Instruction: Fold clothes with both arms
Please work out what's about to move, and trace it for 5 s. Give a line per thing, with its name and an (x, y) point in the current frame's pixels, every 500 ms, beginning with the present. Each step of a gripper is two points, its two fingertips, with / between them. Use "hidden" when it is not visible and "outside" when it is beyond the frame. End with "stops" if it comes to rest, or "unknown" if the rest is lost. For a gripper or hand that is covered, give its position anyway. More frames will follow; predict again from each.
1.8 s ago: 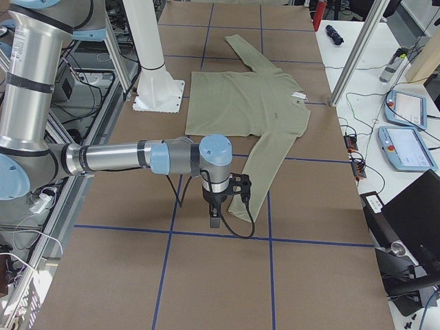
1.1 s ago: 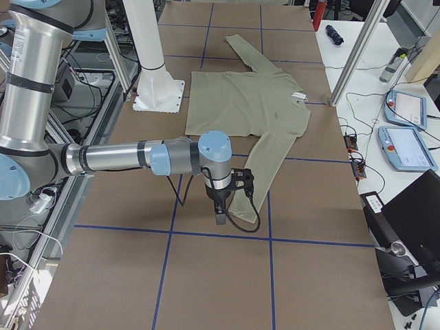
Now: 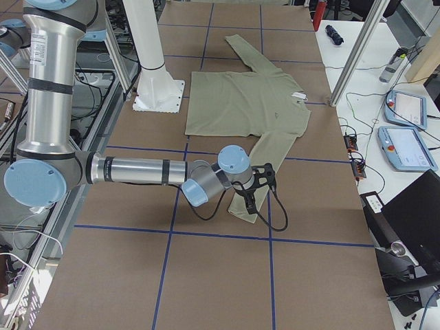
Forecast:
olive green long-sleeve shirt: (251, 112) (251, 112) (251, 112) (251, 112) (251, 112) (251, 112) (251, 109) (250, 105) (249, 103) (248, 101) (247, 100)
robot's right gripper: (249, 187)/(254, 209) (251, 198)/(253, 215) (252, 206)/(253, 221) (251, 210)/(252, 224) (251, 212)/(252, 221) (255, 209)/(255, 209) (261, 169)/(261, 170) (267, 111)/(267, 111) (273, 73)/(273, 74) (269, 68)/(269, 69) (263, 64)/(262, 64)

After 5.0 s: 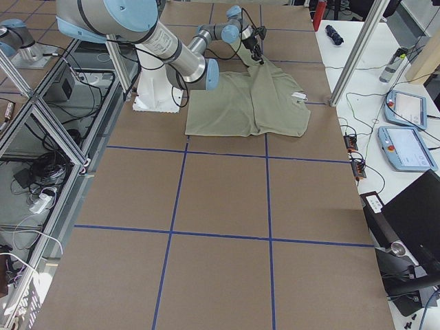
robot's left gripper: outside outside outside outside (249, 9)/(243, 15) (240, 23)/(233, 29) (235, 30)/(227, 36) (233, 35)/(224, 41) (231, 38)/(225, 42) (230, 39)/(229, 39) (250, 33)/(249, 33)
robot's right gripper: (262, 64)/(262, 64) (264, 61)/(263, 63) (269, 49)/(267, 58) (284, 53)/(283, 63) (293, 84)/(297, 97) (284, 124)/(291, 140) (273, 137)/(280, 154) (272, 138)/(279, 155) (272, 138)/(280, 155) (272, 139)/(279, 156) (269, 145)/(275, 162)

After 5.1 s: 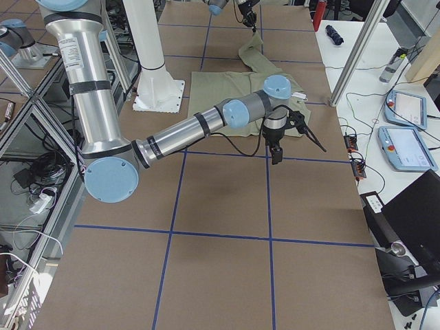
robot's left gripper: (255, 33)/(255, 33) (276, 41)/(276, 41) (283, 63)/(283, 63) (273, 87)/(273, 87) (260, 102)/(260, 103) (260, 99)/(257, 103) (271, 78)/(266, 84) (279, 51)/(272, 56) (281, 43)/(272, 48) stops
robot's right gripper: (268, 146)/(274, 163) (268, 147)/(274, 164) (268, 146)/(274, 164) (269, 146)/(275, 163) (269, 146)/(275, 164) (270, 142)/(277, 159) (276, 118)/(282, 133) (275, 98)/(279, 109) (270, 94)/(272, 102) (263, 101)/(265, 108) (263, 106)/(265, 111)

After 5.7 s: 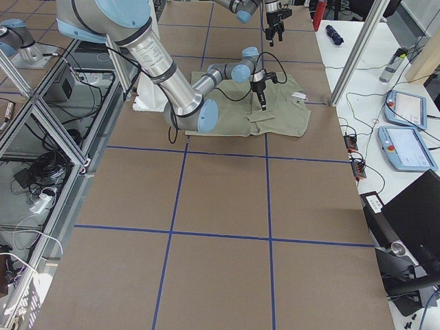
robot's left gripper: (280, 43)/(271, 48) (280, 42)/(272, 47) (279, 42)/(271, 47) (279, 42)/(271, 47) (272, 41)/(266, 45) (244, 48)/(241, 51) (216, 60)/(216, 63) (199, 69)/(201, 71) (197, 72)/(198, 74) stops
robot's right gripper: (264, 110)/(264, 110) (271, 113)/(271, 113) (274, 125)/(274, 125) (274, 125)/(275, 126) (265, 113)/(269, 121) (240, 104)/(238, 118) (211, 106)/(206, 121) (202, 111)/(196, 123) stops

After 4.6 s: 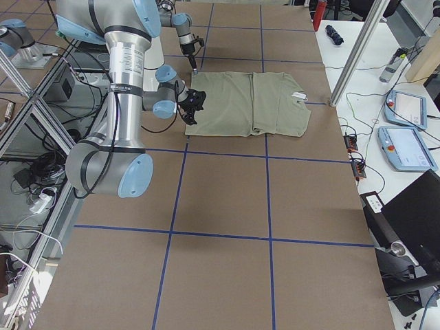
olive green long-sleeve shirt: (246, 104) (246, 104) (246, 103) (246, 103) (246, 103) (246, 103) (246, 103) (243, 100) (239, 96) (243, 99) (248, 101)
robot's left gripper: (195, 73)/(196, 75) (195, 75)/(195, 75) (195, 71)/(195, 71) (196, 69)/(196, 69) (196, 69)/(196, 69) (196, 70)/(197, 70) (196, 70)/(197, 70) (196, 69)/(196, 69) (188, 51)/(188, 50) (198, 39)/(198, 39) (229, 47)/(229, 47)
robot's right gripper: (202, 110)/(196, 124) (202, 112)/(196, 125) (200, 118)/(194, 130) (197, 127)/(191, 136) (193, 127)/(188, 137) (191, 127)/(186, 137) (191, 129)/(187, 136) (190, 130)/(190, 131) (186, 108)/(185, 108) (197, 93)/(197, 94) (233, 96)/(233, 96)

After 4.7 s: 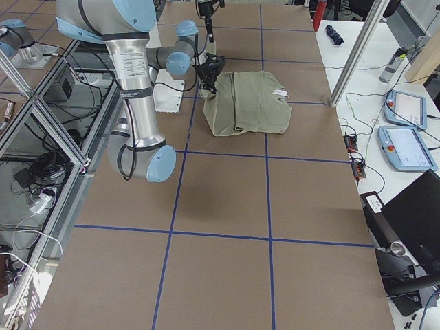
olive green long-sleeve shirt: (245, 100) (250, 101) (254, 101) (258, 102) (259, 102) (259, 102) (259, 102) (259, 102) (259, 102) (260, 97) (262, 91)
robot's left gripper: (211, 43)/(211, 43) (241, 47)/(240, 47) (260, 52)/(260, 52) (269, 67)/(269, 67) (270, 68)/(270, 68) (269, 65)/(268, 69) (249, 63)/(247, 68) (236, 69)/(234, 73) (231, 72)/(229, 76) (229, 75)/(229, 75) (239, 66)/(239, 66)
robot's right gripper: (213, 93)/(212, 93) (243, 97)/(243, 97) (267, 104)/(267, 104) (281, 118)/(281, 118) (284, 121)/(284, 122) (283, 116)/(281, 123) (281, 108)/(279, 120) stops

